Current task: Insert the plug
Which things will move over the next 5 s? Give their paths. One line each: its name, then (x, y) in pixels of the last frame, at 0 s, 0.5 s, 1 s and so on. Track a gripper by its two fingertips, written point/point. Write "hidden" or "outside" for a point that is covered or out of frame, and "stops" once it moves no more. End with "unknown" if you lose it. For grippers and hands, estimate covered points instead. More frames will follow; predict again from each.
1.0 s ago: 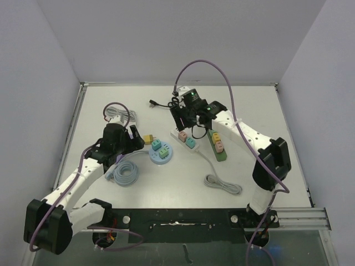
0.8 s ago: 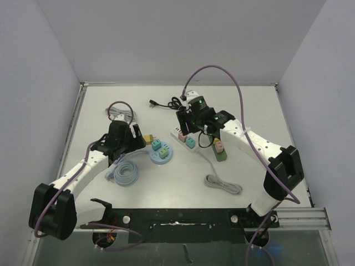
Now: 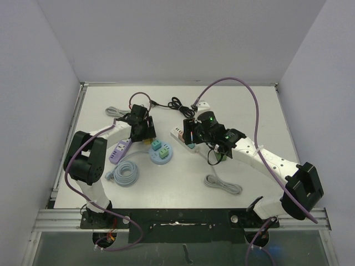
yellow plug adapter: (148, 139) (151, 135) (156, 128) (162, 130) (165, 133) (166, 134) (167, 134) (166, 132) (163, 132) (156, 128) (142, 127)
robot's left gripper: (144, 139)/(154, 137) (145, 138)/(151, 137) (154, 127)/(160, 125) (164, 127)/(168, 126) (164, 133)/(168, 132) (162, 136)/(168, 135) (164, 134)/(165, 133) (164, 132)/(163, 131) (164, 133)/(163, 131) (162, 131)/(161, 130) (138, 126)/(141, 126)
robot's right gripper: (183, 136)/(194, 134) (183, 137)/(194, 135) (183, 137)/(193, 131) (168, 140)/(176, 129) (164, 140)/(168, 128) (163, 140)/(165, 132) (167, 139)/(169, 129) (165, 138)/(167, 127) (162, 139)/(163, 128) (164, 141)/(168, 122) (177, 149)/(185, 131)

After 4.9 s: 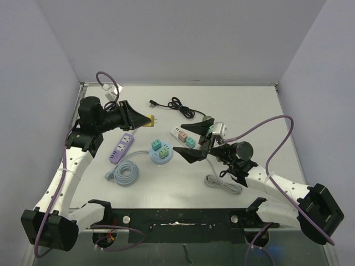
yellow plug adapter: (148, 121) (130, 139) hidden hidden hidden (126, 137) (126, 136) (126, 136) hidden (126, 136) (126, 136)
robot's left gripper: (148, 120)/(150, 120) (130, 137)/(133, 138) (127, 140)/(130, 141) (127, 132)/(130, 133) (127, 137)/(130, 138) (127, 136)/(130, 137) (128, 135)/(130, 137) (127, 135)/(130, 136) (122, 135)/(134, 138) (99, 118)/(114, 116) (94, 131)/(111, 128)
robot's right gripper: (174, 146)/(180, 127) (180, 144)/(191, 132) (194, 143)/(208, 139) (200, 145)/(215, 142) (200, 146)/(216, 143) (201, 147)/(216, 144) (201, 148)/(216, 145) (200, 148)/(215, 145) (202, 145)/(217, 142) (213, 143)/(230, 145) (255, 136)/(275, 144)

